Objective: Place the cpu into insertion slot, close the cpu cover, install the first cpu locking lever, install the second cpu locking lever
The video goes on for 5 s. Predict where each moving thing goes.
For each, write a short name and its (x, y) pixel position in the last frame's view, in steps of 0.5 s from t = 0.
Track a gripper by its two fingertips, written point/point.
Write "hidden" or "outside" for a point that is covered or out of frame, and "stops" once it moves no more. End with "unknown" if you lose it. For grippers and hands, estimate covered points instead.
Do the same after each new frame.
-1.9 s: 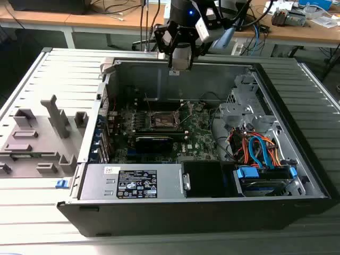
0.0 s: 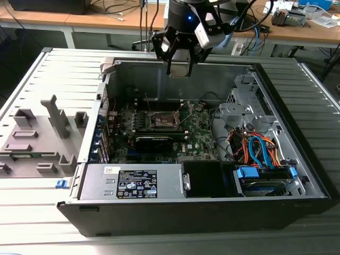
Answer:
cpu chip: (179, 71) (178, 72) (176, 73) (175, 74) (175, 74) (174, 75) (174, 76) (173, 77) stops
gripper: (187, 75)/(170, 74) (185, 76)/(167, 75) (184, 77)/(166, 76) (183, 77)/(166, 77) (183, 78)/(165, 77) (182, 79)/(165, 78) (182, 80)/(164, 79) stops

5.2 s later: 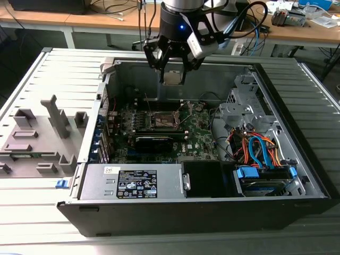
cpu chip: (172, 79) (172, 79) (171, 80) (170, 81) (169, 81) (169, 82) (169, 82) stops
gripper: (181, 82)/(163, 82) (180, 83)/(162, 82) (179, 84)/(161, 83) (178, 84)/(161, 84) (178, 85)/(160, 85) (177, 86)/(160, 85) (177, 86)/(159, 86) stops

